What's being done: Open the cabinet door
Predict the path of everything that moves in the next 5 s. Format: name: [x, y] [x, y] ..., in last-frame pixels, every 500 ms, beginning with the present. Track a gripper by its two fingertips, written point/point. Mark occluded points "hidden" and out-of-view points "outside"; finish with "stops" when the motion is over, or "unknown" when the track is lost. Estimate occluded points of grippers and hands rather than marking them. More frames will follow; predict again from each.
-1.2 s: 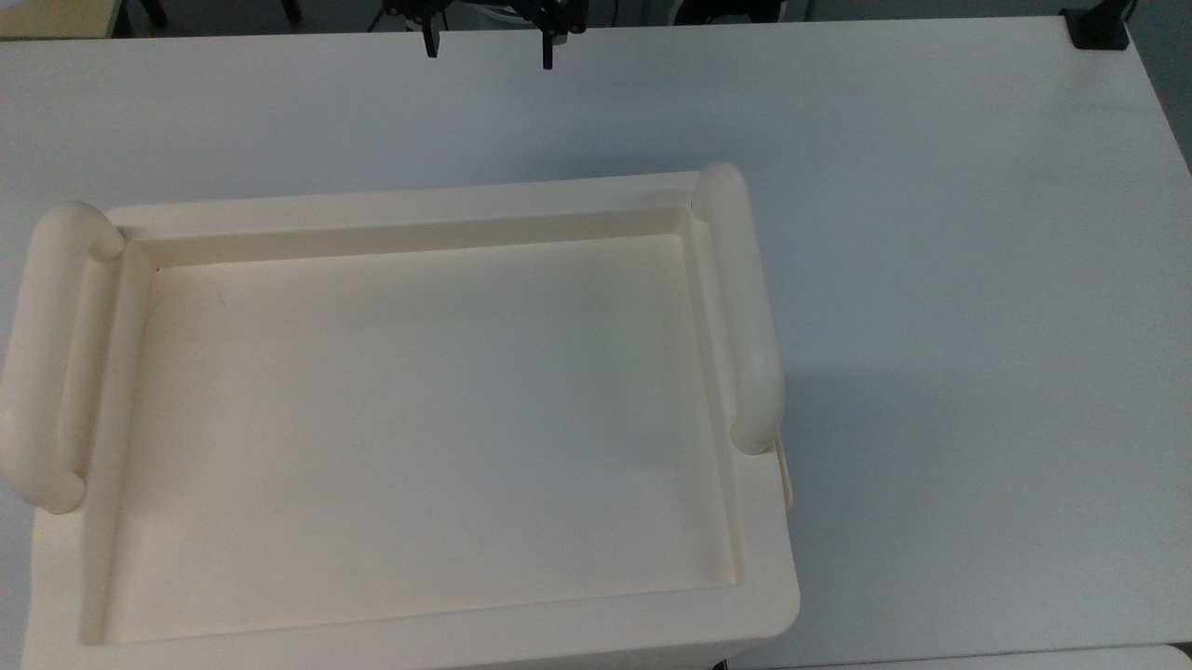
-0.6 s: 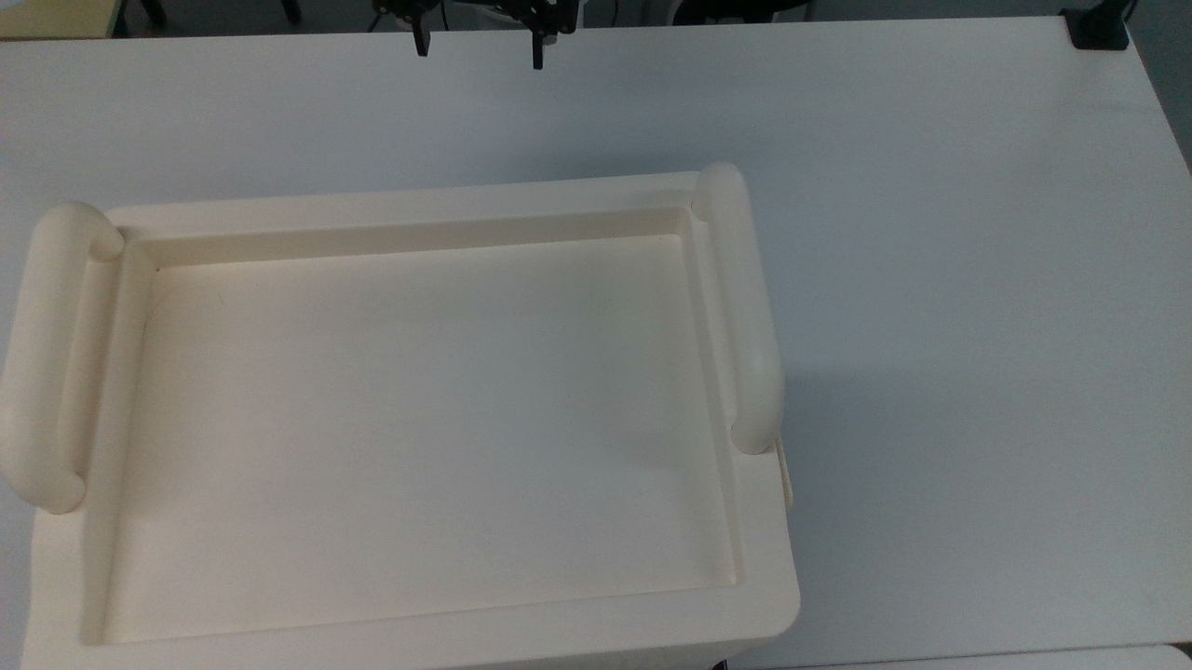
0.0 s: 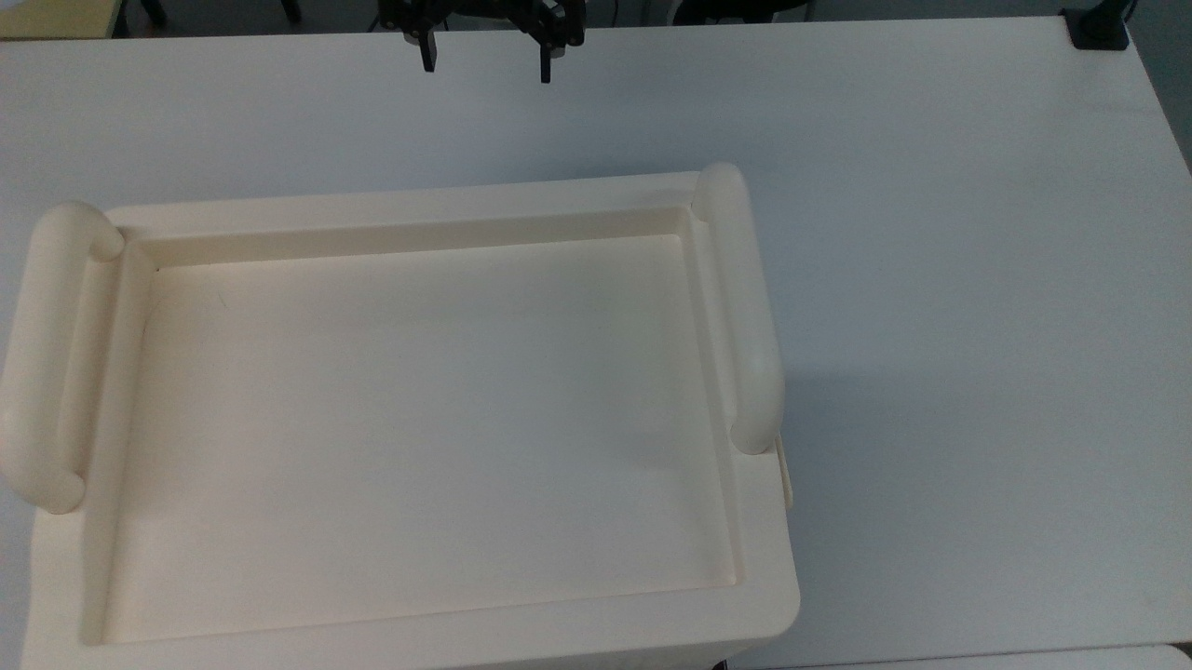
cream cabinet door: hidden hidden hidden hidden hidden hidden hidden hidden [426, 220] [410, 198] [401, 188]
gripper: [438, 66]/[542, 75] [484, 131]/[596, 128] [511, 182]/[634, 176] [533, 235]/[625, 230] [580, 243]/[654, 236] [589, 258]/[655, 252] [604, 259]/[626, 257] [590, 221]/[611, 219] [528, 134]/[582, 132] outside [482, 2]/outside

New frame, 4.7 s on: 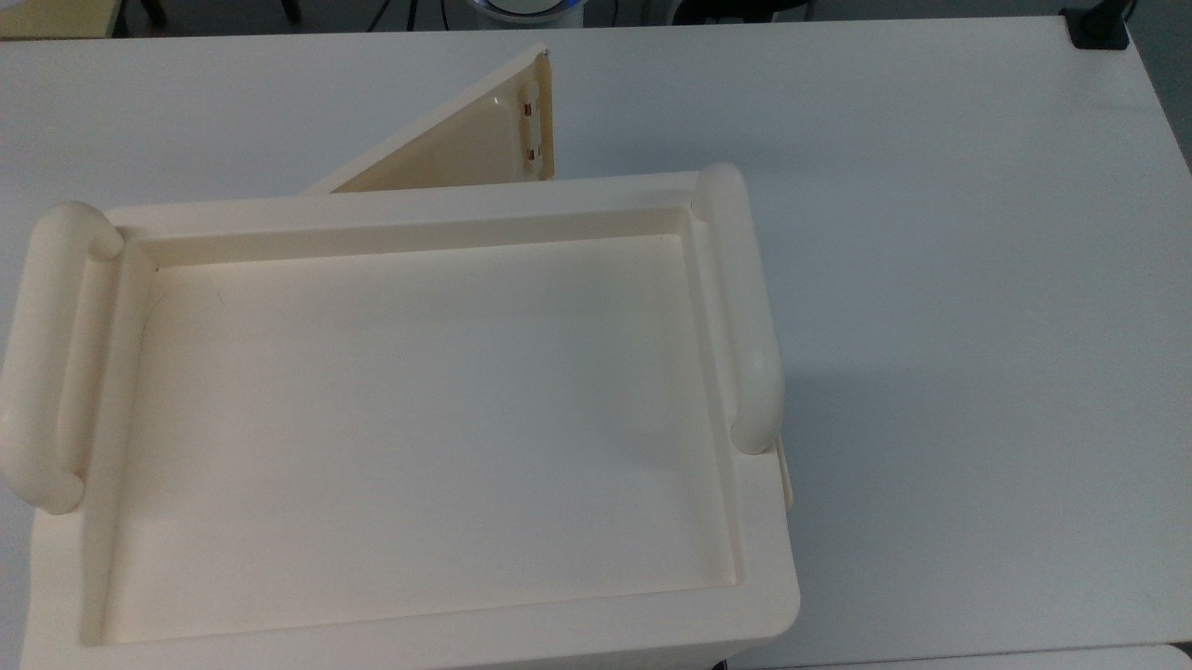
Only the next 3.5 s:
cream cabinet door: [404, 192] [398, 186] [392, 182] [301, 149] [206, 152] [276, 148] [267, 145] [249, 147]
gripper: outside [486, 39]/[609, 35] [488, 94]/[606, 89] [360, 75]/[472, 66] [328, 38]/[445, 28] [338, 55]/[455, 44] [336, 59]/[450, 56] [421, 79]/[526, 84]

